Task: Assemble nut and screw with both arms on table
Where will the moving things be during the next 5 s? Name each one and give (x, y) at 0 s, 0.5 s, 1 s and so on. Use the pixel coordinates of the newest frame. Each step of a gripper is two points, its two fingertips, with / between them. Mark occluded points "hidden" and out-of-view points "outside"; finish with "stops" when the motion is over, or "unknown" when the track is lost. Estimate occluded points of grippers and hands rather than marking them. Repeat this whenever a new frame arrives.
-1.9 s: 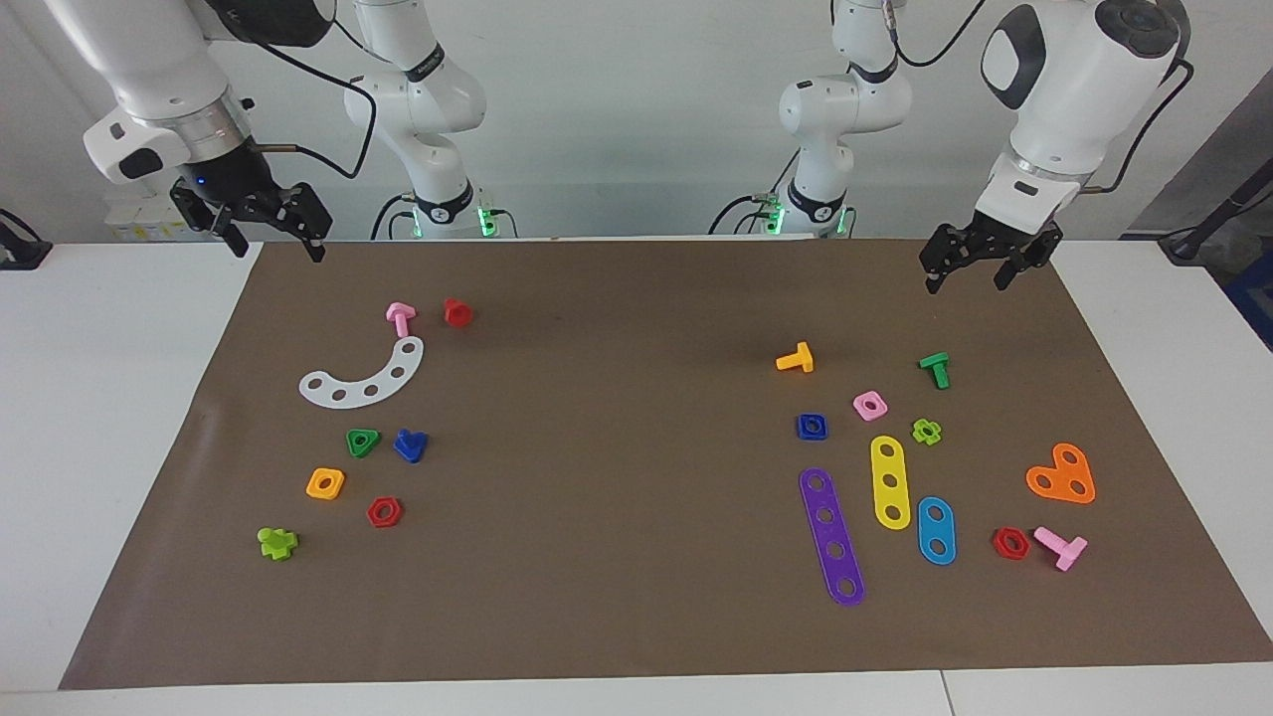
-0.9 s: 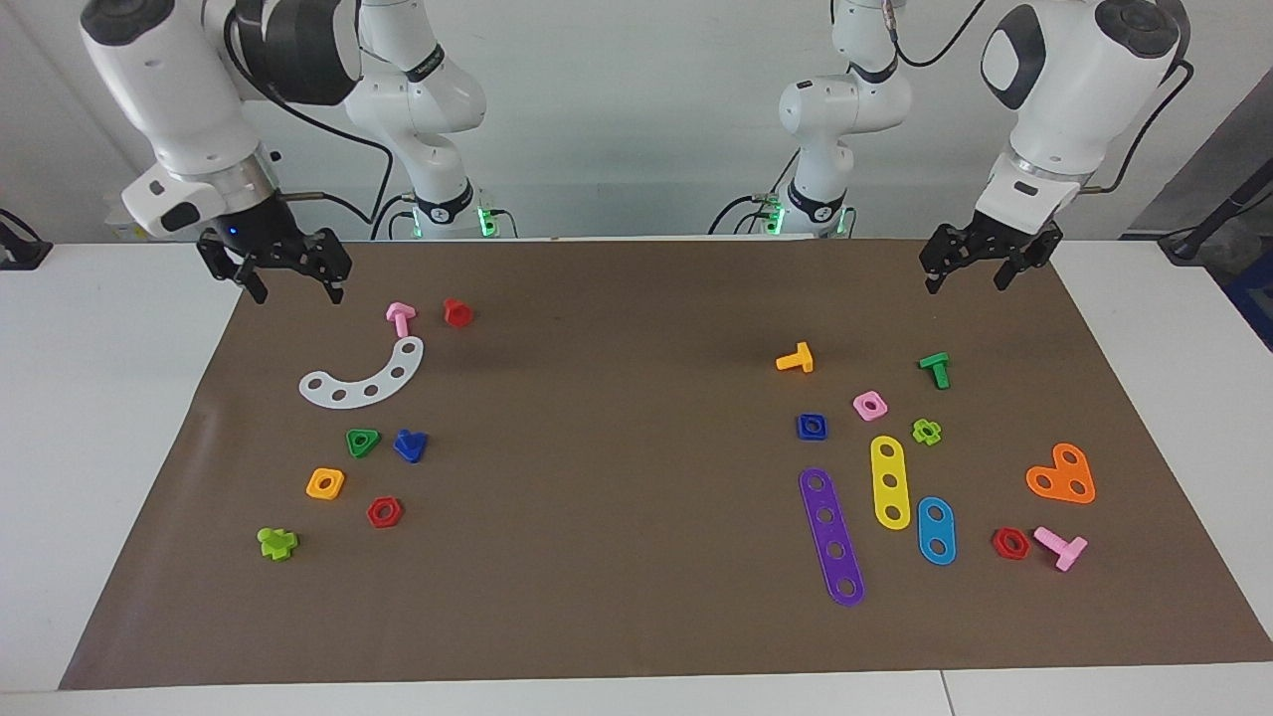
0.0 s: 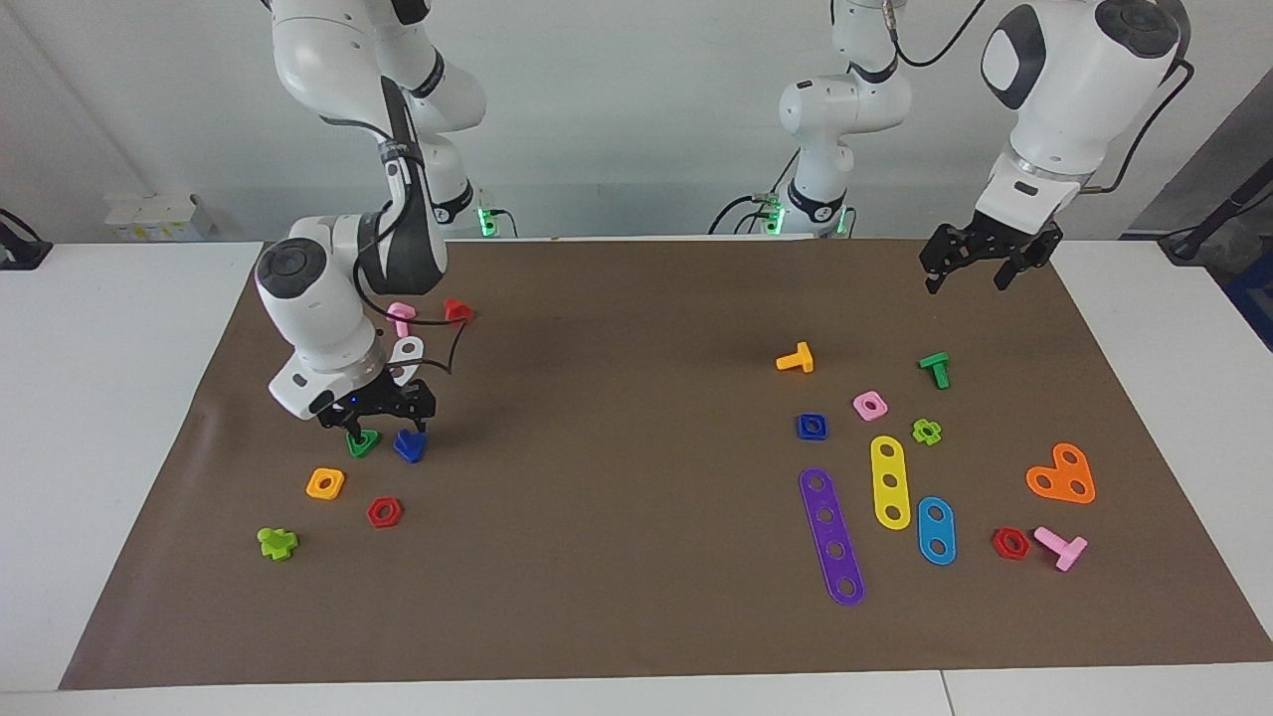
blue plastic screw: (410, 445) (410, 445) (408, 447) (406, 447) (407, 442) (479, 419) (630, 393) (665, 415) (660, 426) stops
robot's left gripper: (936, 287)/(1000, 283) (936, 287)/(1000, 283) (936, 287)/(1000, 283) (936, 287)/(1000, 283) (936, 287)/(1000, 283) (936, 287)/(1000, 283) (936, 287)/(1000, 283) (936, 287)/(1000, 283) (932, 289)/(996, 285) (915, 292)/(978, 291) (876, 350)/(932, 348)
robot's right gripper: (364, 437)/(422, 431) (387, 441)/(417, 436) (391, 443)/(416, 439) (398, 443)/(410, 441) (394, 440)/(407, 439) (481, 396)/(495, 396) (623, 388)/(636, 389) (660, 412)/(671, 414) (647, 419)/(675, 423) (589, 394)/(648, 407) (425, 344)/(489, 358)

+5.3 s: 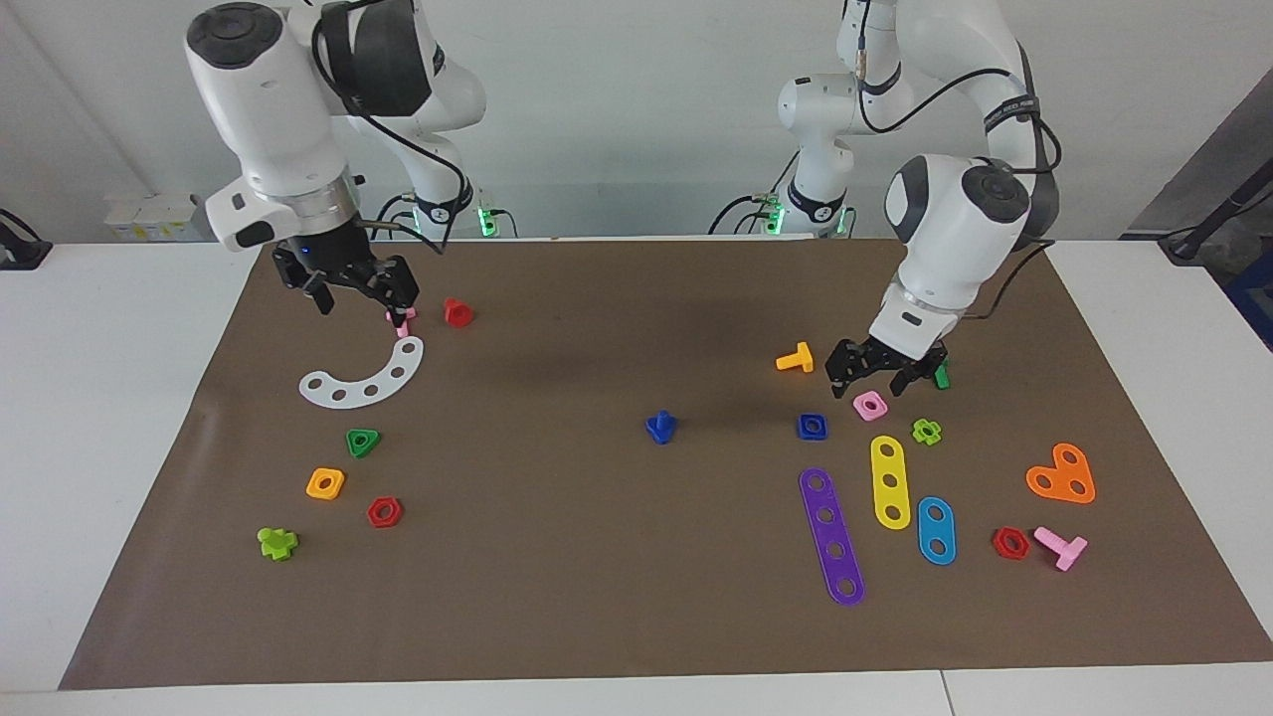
robot's left gripper: (842, 392)/(896, 390) (796, 412)/(843, 409) (783, 424)/(824, 422) (796, 430)/(838, 427) (799, 430)/(842, 426) (784, 436)/(826, 430) (796, 436)/(834, 430) (796, 436)/(830, 426) stops
robot's right gripper: (333, 310)/(400, 323) (257, 263)/(325, 273) stops

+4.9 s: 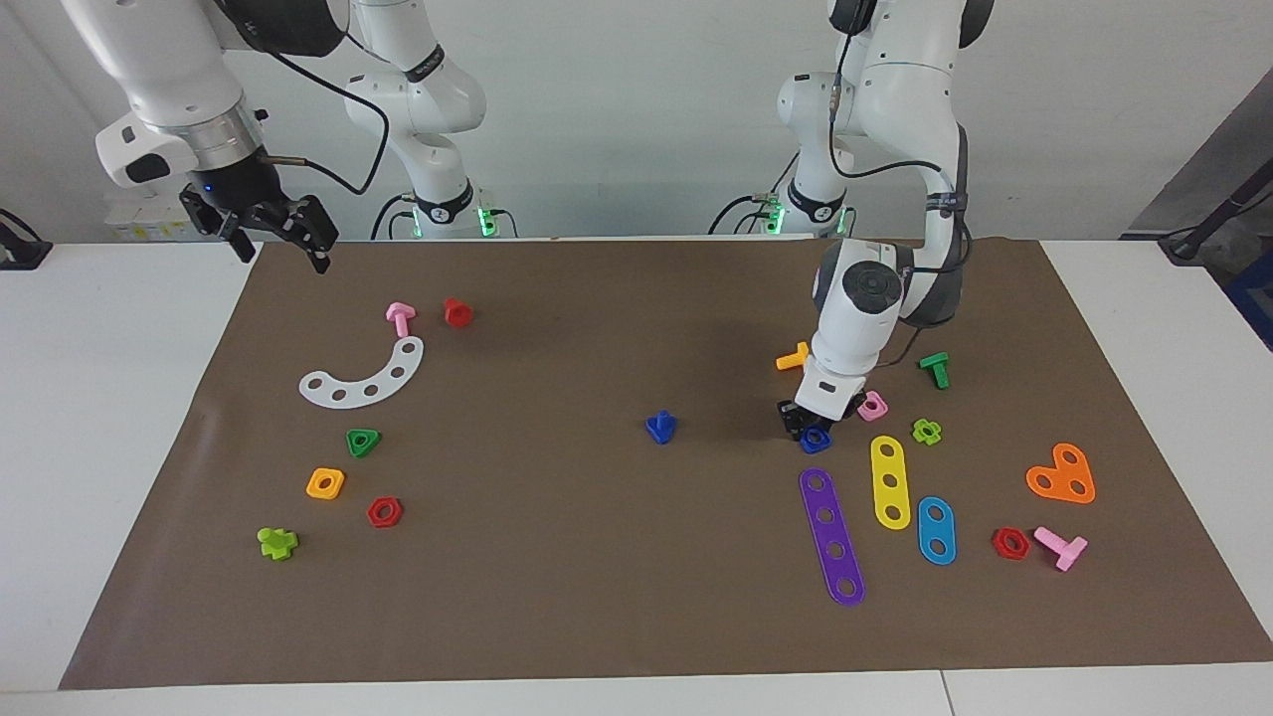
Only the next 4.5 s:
blue square nut: (814, 440) (777, 440) (702, 427) (666, 417) stops
robot's left gripper: (798, 436)/(822, 430) (781, 446)/(808, 440) (673, 419)/(702, 419) (649, 414)/(677, 414) (654, 411)/(682, 411) (655, 410)/(682, 410) (650, 408)/(677, 409) (648, 410)/(675, 411) (640, 409)/(683, 410) (655, 410)/(700, 409)

